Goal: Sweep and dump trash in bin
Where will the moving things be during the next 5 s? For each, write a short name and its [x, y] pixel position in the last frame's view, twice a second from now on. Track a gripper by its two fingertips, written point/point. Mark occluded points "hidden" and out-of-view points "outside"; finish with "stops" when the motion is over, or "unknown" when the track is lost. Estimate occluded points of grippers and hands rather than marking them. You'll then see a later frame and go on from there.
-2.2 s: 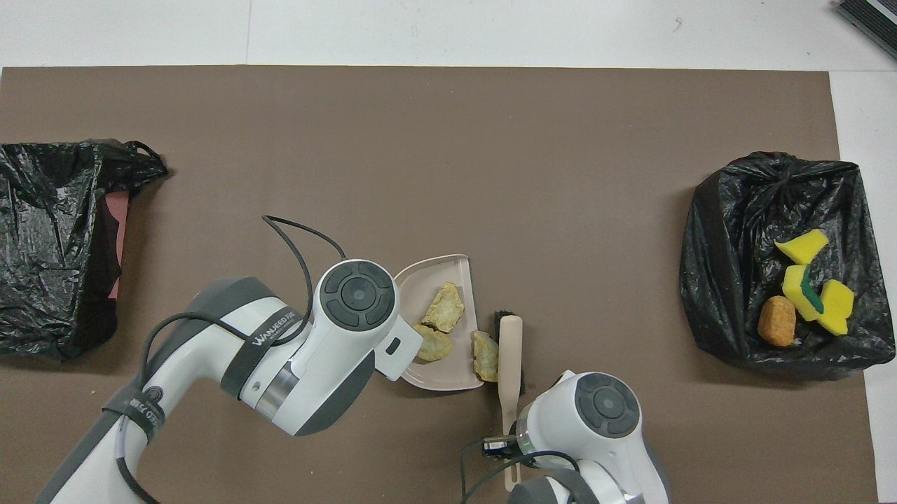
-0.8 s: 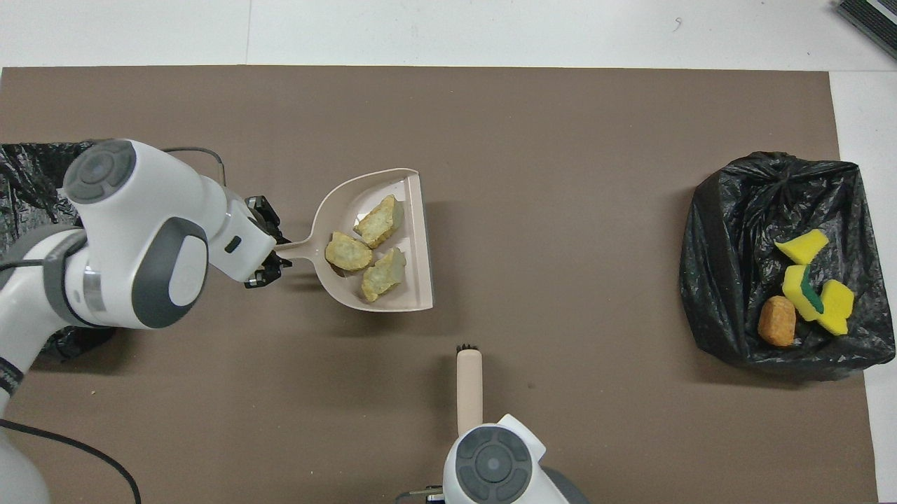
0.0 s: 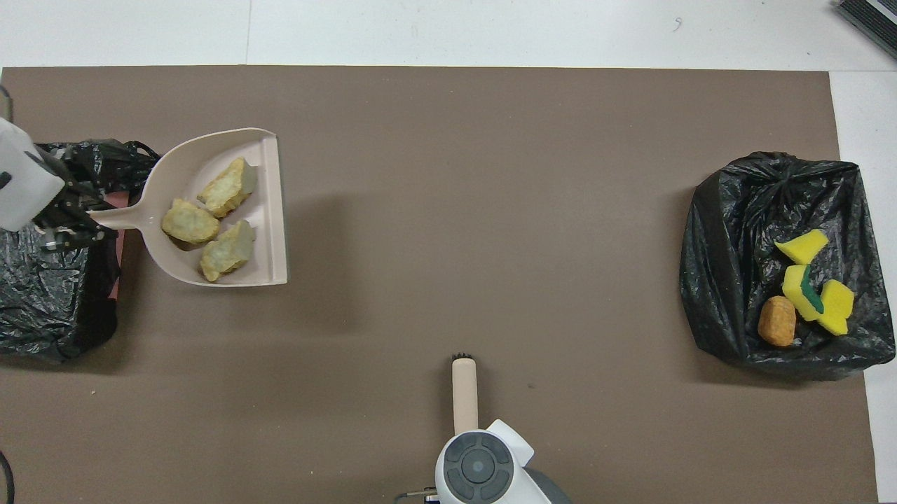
beige dustpan: [203, 209] [76, 235] [7, 249] [3, 241] hidden hidden [35, 227] [83, 227] [196, 234] [319, 240] [405, 236]
bread piece with striped crust: [227, 186] [109, 211] [15, 224] [14, 221] [69, 237] [69, 237] hidden hidden hidden hidden [69, 237]
bread piece with striped crust: [189, 221] [74, 244] hidden hidden [36, 215] [45, 209] hidden hidden hidden [48, 207] [48, 207]
pale bread piece: [227, 251] [103, 278] [10, 287] hidden [22, 278] [17, 269] hidden hidden hidden hidden [15, 267]
robot's left gripper: [105, 232]/[106, 212] outside outside outside outside outside outside outside [133, 297]/[115, 284] [283, 306]/[264, 299] [398, 297]/[379, 295]
robot's right gripper: [477, 502]/[462, 503] [477, 490]/[460, 491] [482, 450]/[427, 448] [539, 380]/[481, 371] [622, 319]/[560, 309] [665, 293]/[599, 286] [749, 269]/[677, 264] [860, 260]/[782, 256] [872, 253]/[794, 248] [890, 254]/[813, 246] [890, 256]/[813, 248]

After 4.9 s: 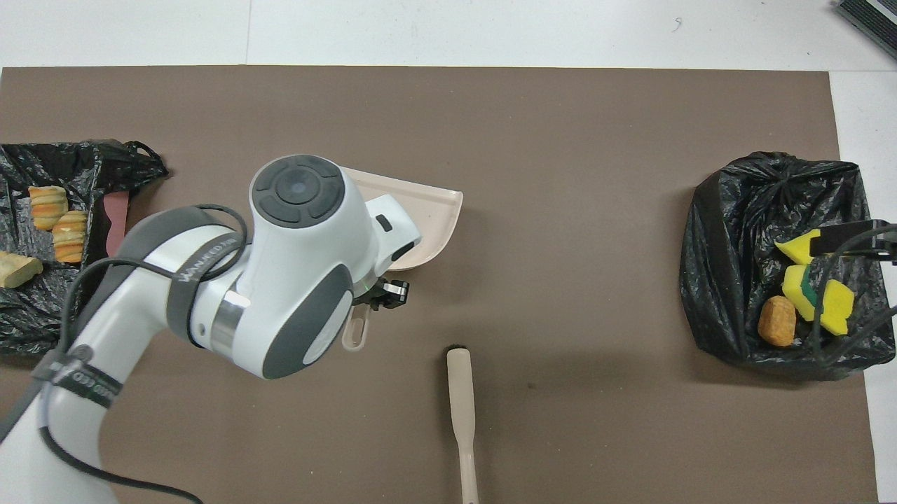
beige dustpan: [392, 235] [438, 238] [469, 240] stops
robot's left gripper: [373, 300]/[354, 297] [450, 298]/[432, 297] [486, 291]/[453, 292] [439, 231]/[386, 241] [328, 189]/[274, 193] [203, 185]/[147, 179] [138, 201]/[79, 199] [114, 226]/[41, 226] [96, 260]/[20, 261] [89, 262]/[13, 263] [86, 253]/[7, 253]
robot's right gripper: [893, 255]/[816, 247] [886, 256]/[808, 249] [880, 256]/[803, 250] [879, 257]/[802, 250] [865, 261]/[788, 257] [861, 276]/[784, 273] outside/[822, 286] [891, 273]/[816, 260] stops

